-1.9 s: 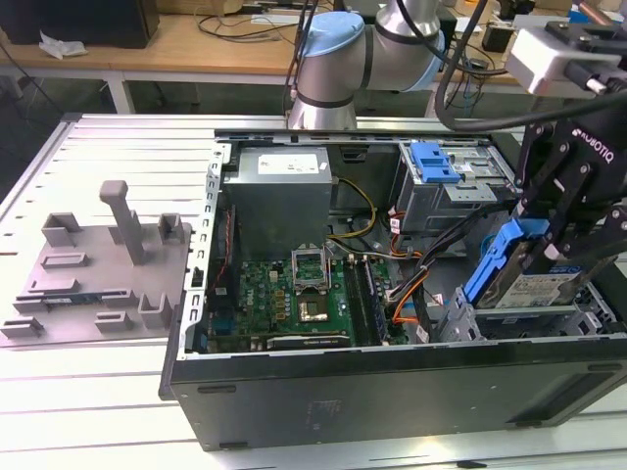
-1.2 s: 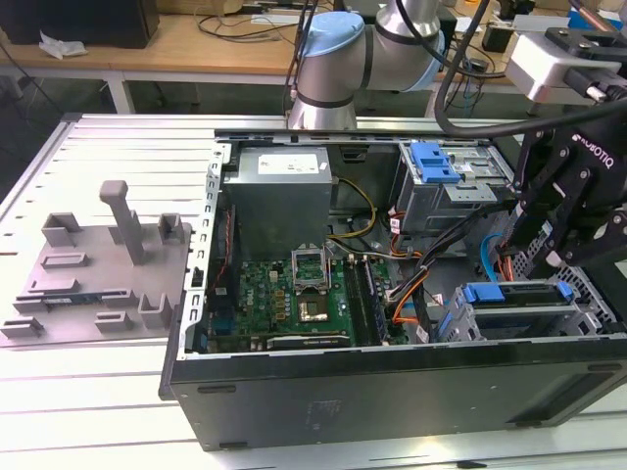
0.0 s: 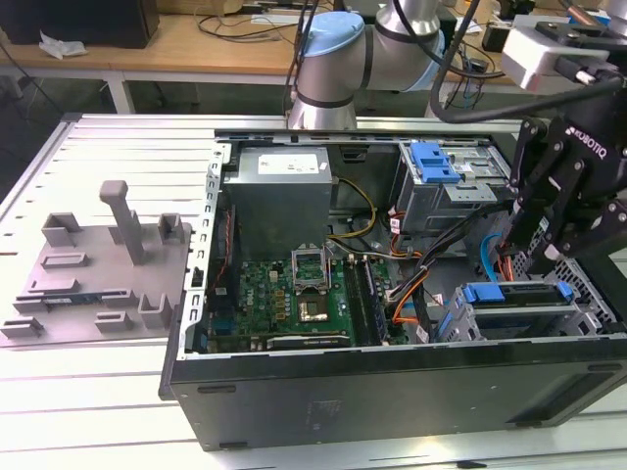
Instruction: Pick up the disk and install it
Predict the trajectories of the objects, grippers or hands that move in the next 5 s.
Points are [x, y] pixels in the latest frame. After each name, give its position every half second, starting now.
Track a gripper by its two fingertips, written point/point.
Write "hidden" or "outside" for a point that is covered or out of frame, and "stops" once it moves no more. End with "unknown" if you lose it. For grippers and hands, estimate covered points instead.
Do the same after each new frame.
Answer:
gripper: [514, 239]/[533, 266] [520, 234]/[540, 260] [518, 238]/[536, 264] [519, 242]/[537, 266] [508, 222]/[525, 243] [521, 211]/[539, 230] [545, 214]/[564, 233] [542, 219]/[558, 237] [531, 211]/[546, 227] [529, 208]/[545, 219] [528, 208]/[545, 218]

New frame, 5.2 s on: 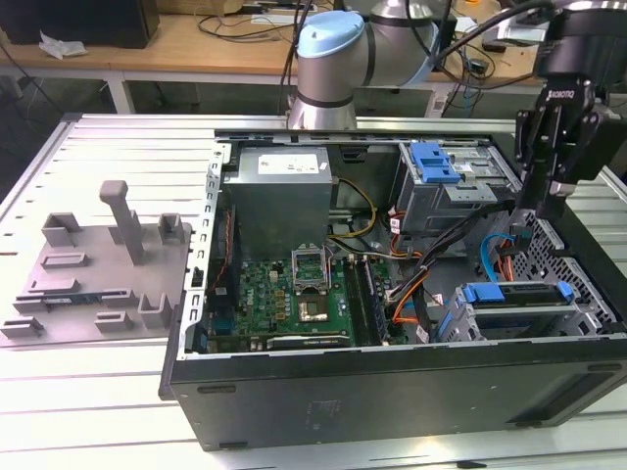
gripper: [530, 208]/[548, 217] [527, 213]/[545, 222] [525, 216]/[541, 226] [524, 215]/[540, 224] [526, 216]/[541, 225] [523, 221]/[537, 230] [518, 218]/[531, 225] [517, 221]/[527, 227] stops

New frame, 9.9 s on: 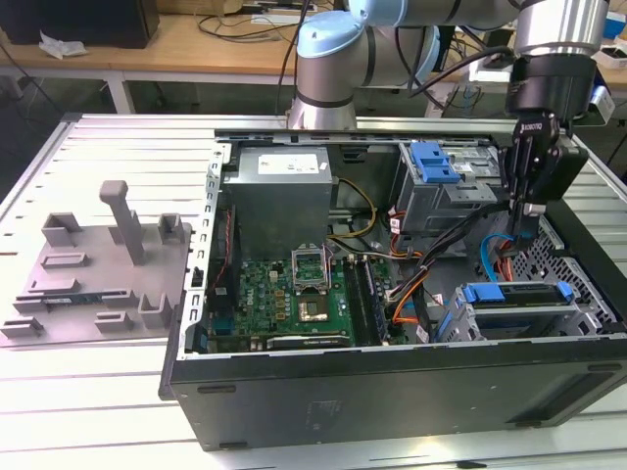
black SATA power connector: [514, 252] [513, 253] [513, 253] [513, 253] [517, 253] [520, 253] [522, 254] [524, 255] stops
gripper: [521, 235]/[525, 237] [520, 235]/[524, 237] [521, 236]/[524, 237] [521, 236]/[524, 238] [524, 239]/[527, 240] [528, 237]/[531, 239] [531, 237]/[534, 239] [533, 242]/[536, 245] [537, 249]/[540, 251] stops

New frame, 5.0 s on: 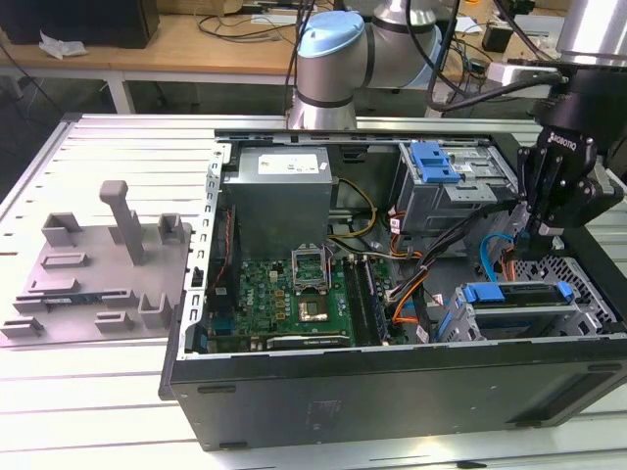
black SATA power connector: [525, 258] [527, 261] [529, 265] [530, 264] [530, 262] [531, 263] [533, 268] [536, 272] [538, 275] stops
gripper: [532, 249]/[535, 252] [533, 253]/[536, 257] [535, 256]/[538, 260] [536, 255]/[539, 259] [535, 252]/[538, 256] [536, 253]/[539, 258] [538, 257]/[541, 261] [542, 262]/[545, 267] [544, 265]/[547, 269] [546, 270]/[550, 275] [547, 271]/[550, 275]

